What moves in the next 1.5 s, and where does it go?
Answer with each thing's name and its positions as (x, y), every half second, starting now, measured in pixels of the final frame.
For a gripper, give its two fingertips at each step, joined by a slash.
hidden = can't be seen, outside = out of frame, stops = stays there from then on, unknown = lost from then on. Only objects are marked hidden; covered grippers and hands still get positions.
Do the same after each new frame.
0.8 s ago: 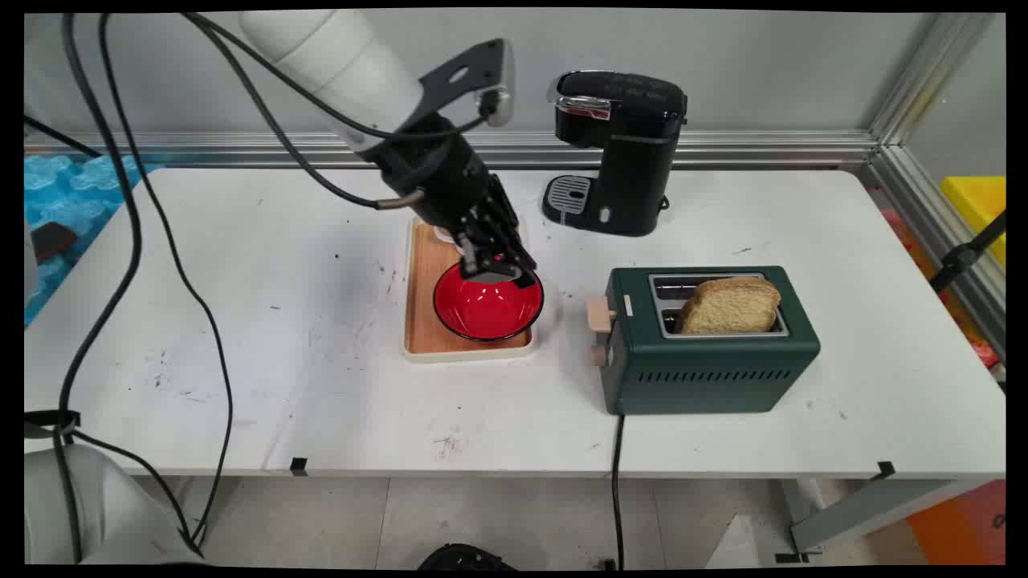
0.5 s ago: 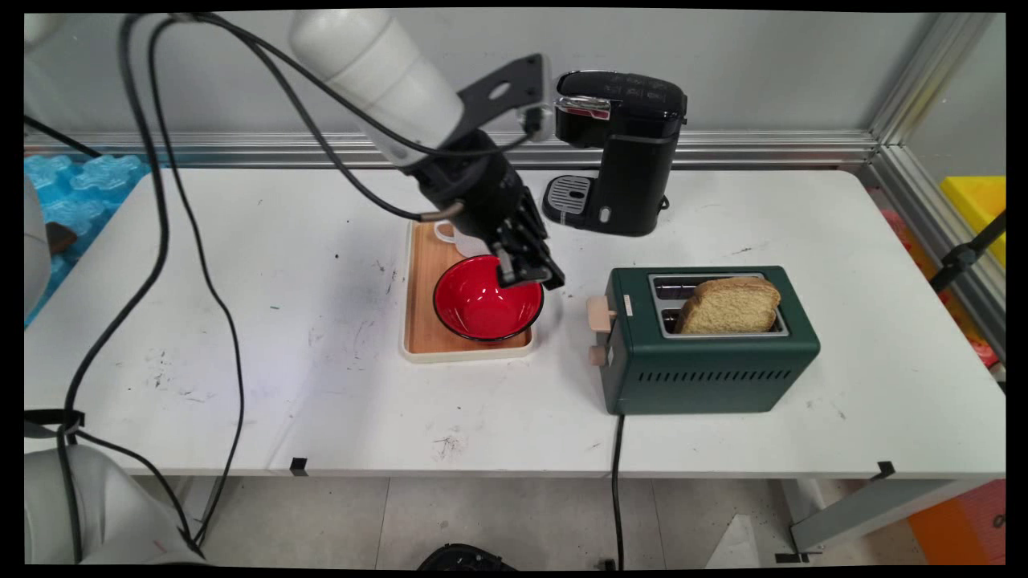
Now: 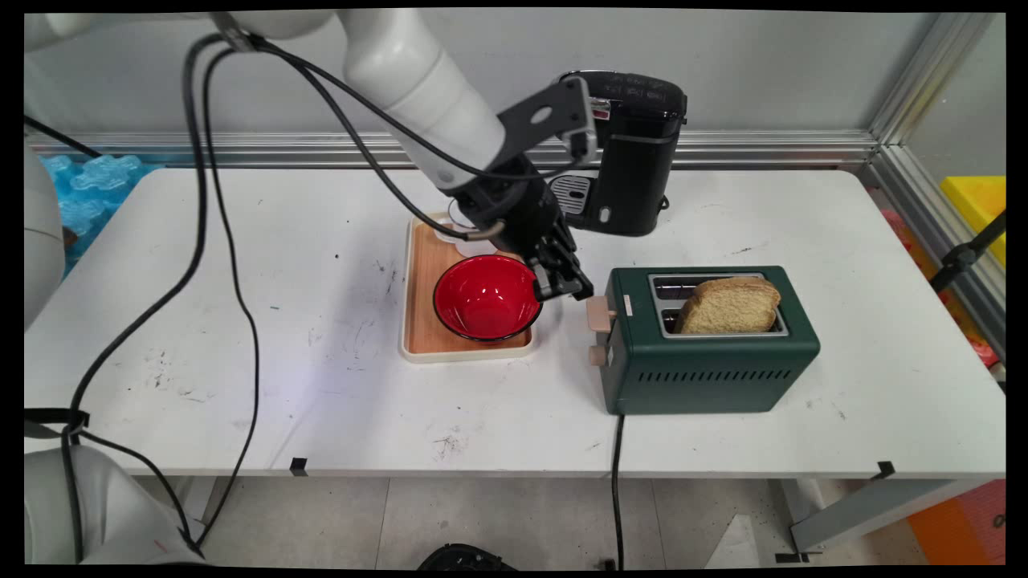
robot gripper: (581, 297)/(585, 289) (598, 310)/(601, 302) (601, 321)/(604, 315) (597, 333)/(600, 325)

